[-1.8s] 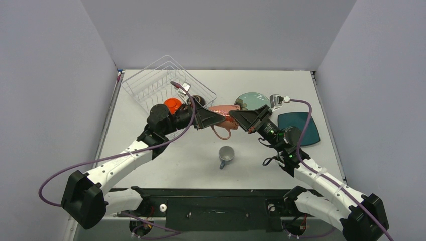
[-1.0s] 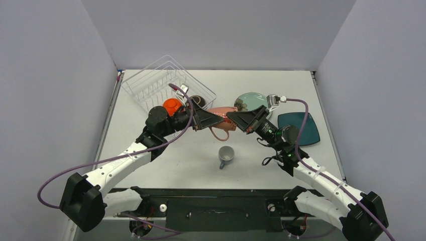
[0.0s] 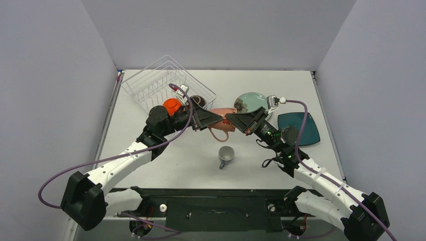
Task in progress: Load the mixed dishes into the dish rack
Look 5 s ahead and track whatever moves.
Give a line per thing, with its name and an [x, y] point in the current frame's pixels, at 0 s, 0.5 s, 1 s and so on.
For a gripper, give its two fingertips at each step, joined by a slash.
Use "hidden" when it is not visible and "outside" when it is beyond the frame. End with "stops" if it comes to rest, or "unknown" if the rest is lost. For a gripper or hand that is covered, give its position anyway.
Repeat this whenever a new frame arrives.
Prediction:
pink mug: [222, 120] [219, 120] [211, 120] [198, 119] [176, 115] [175, 117] [176, 119] stops
robot's left gripper: [220, 120]/[222, 117] [218, 119]/[221, 117] [210, 120]/[213, 116] [181, 102]/[193, 101] [161, 104]/[176, 106] [169, 111]/[183, 116] [170, 114]/[184, 118] [170, 114]/[184, 117] [168, 114]/[186, 118] [165, 106]/[185, 109] [161, 96]/[182, 100]
robot's right gripper: [225, 115]/[225, 115] [222, 115]/[223, 117] [226, 116]/[229, 118] [242, 113]/[246, 117] [242, 117]/[247, 120] [243, 117]/[248, 121] [242, 118]/[248, 122] [242, 121]/[248, 125] [245, 122]/[254, 129] [255, 125]/[265, 133] [266, 124]/[274, 132]

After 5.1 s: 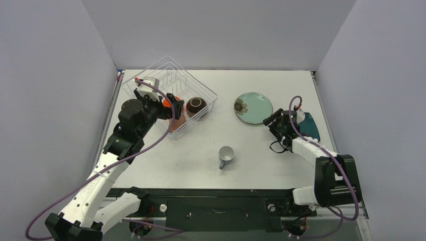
light green round flower plate: [253, 108] [253, 108] [251, 107] [251, 110] [253, 118] [253, 118] [252, 117] [252, 117] [251, 116] [244, 120] [231, 137]
robot's left gripper: [162, 96]/[183, 100] [164, 97]/[185, 101] [166, 98]/[187, 102] [169, 99]/[188, 102] [172, 100]/[191, 104] [177, 104]/[195, 107] [207, 118]/[221, 115] [232, 120]/[239, 113] [238, 119]/[239, 118] [230, 112]/[232, 111] [218, 128]/[219, 129]
robot's right gripper: [265, 121]/[273, 129] [260, 116]/[265, 123] [263, 116]/[264, 117] [266, 122]/[266, 123] [267, 126]/[268, 128] [269, 125]/[269, 126] [269, 123]/[269, 124] [268, 125]/[268, 126] [267, 125]/[267, 127] [251, 123]/[258, 127] [241, 132]/[247, 128]

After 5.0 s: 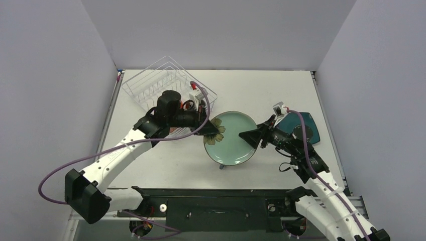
light green round flower plate: [230, 138] [220, 144] [212, 138] [215, 131] [216, 126] [216, 125] [214, 127] [214, 128] [213, 129] [208, 120] [182, 95]
robot's left gripper: [218, 129]/[218, 130] [207, 136]/[208, 137] [198, 118]/[206, 122] [177, 102]/[192, 100] [199, 118]/[204, 99] [206, 131]/[214, 110] [210, 125]/[213, 115] [210, 122]/[211, 120] [209, 120]/[210, 117] [203, 113]/[204, 110] [171, 83]/[172, 81]
robot's right gripper: [240, 133]/[246, 129] [231, 144]/[232, 142] [227, 133]/[229, 131] [229, 126]/[231, 124] [228, 120]/[231, 118] [222, 127]/[225, 124] [220, 130]/[222, 127] [219, 129]/[221, 127] [217, 129]/[221, 124] [213, 134]/[229, 118] [250, 125]/[271, 113]

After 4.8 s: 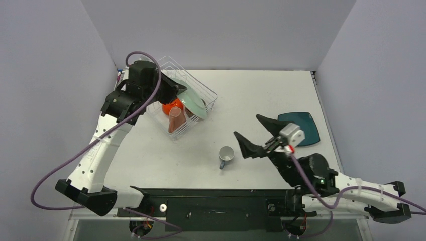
light green round flower plate: [190, 99] [164, 86] [153, 86] [151, 88] [155, 78] [162, 74] [166, 78] [166, 79] stops
robot's left gripper: [184, 90]/[185, 88] [156, 75]/[158, 73] [146, 77]/[148, 75] [147, 78]/[149, 76] [148, 73]/[149, 71] [160, 65]/[162, 63] [162, 68]/[163, 66] [163, 70]/[164, 68] [162, 74]/[164, 72] [161, 77]/[168, 68] [158, 75]/[170, 62]
robot's right gripper: [233, 130]/[254, 114] [250, 131]/[270, 122] [257, 132]/[277, 125] [259, 130]/[280, 125] [256, 131]/[278, 125] [254, 131]/[276, 125] [255, 130]/[277, 125] [256, 129]/[278, 125] [256, 129]/[277, 125] [256, 129]/[277, 125] [251, 130]/[274, 125]

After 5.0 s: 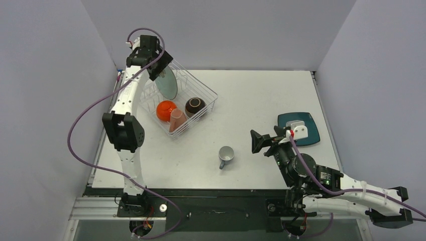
dark teal square plate: [298, 128] [298, 128] [298, 128] [298, 128] [298, 128] [296, 123] [291, 123] [281, 118] [262, 110] [249, 111] [239, 115]
robot's left gripper: [158, 75]/[170, 62] [151, 74]/[166, 62] [182, 93]/[198, 91] [184, 94]/[200, 97] [181, 93]/[199, 96] [180, 93]/[198, 96] [180, 93]/[198, 96] [183, 96]/[200, 97] [200, 105]/[214, 104] [222, 114]/[232, 109] [229, 111]/[230, 110]
robot's right gripper: [251, 130]/[273, 125] [260, 115]/[281, 120] [301, 134]/[310, 151] [299, 140]/[303, 155] [300, 134]/[301, 145] [299, 136]/[299, 138] [297, 135]/[297, 136] [288, 130]/[288, 131] [273, 122]/[273, 123] [262, 124]/[262, 125] [254, 127]/[254, 128]

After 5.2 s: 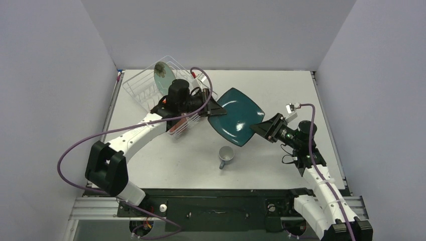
dark teal square plate: [236, 116] [222, 140] [218, 154] [217, 156] [216, 162] [219, 148] [223, 132] [214, 129] [215, 132] [214, 131] [206, 128]
robot's left gripper: [225, 112]/[226, 112] [209, 135]/[211, 136] [211, 141]/[212, 142] [213, 145]/[214, 146] [212, 149]/[213, 150] [196, 118]/[207, 123] [194, 117]/[203, 104] [204, 128]/[210, 109] [204, 130]/[208, 121] [208, 126]/[209, 124] [201, 125]/[203, 122]
robot's right gripper: [251, 126]/[254, 128] [236, 141]/[242, 136] [233, 144]/[239, 137] [224, 153]/[225, 149] [221, 159]/[221, 157] [224, 142]/[225, 141] [227, 130]/[229, 127] [218, 132]/[220, 129] [215, 132]/[216, 129] [213, 129]/[216, 126] [208, 128]/[214, 122]

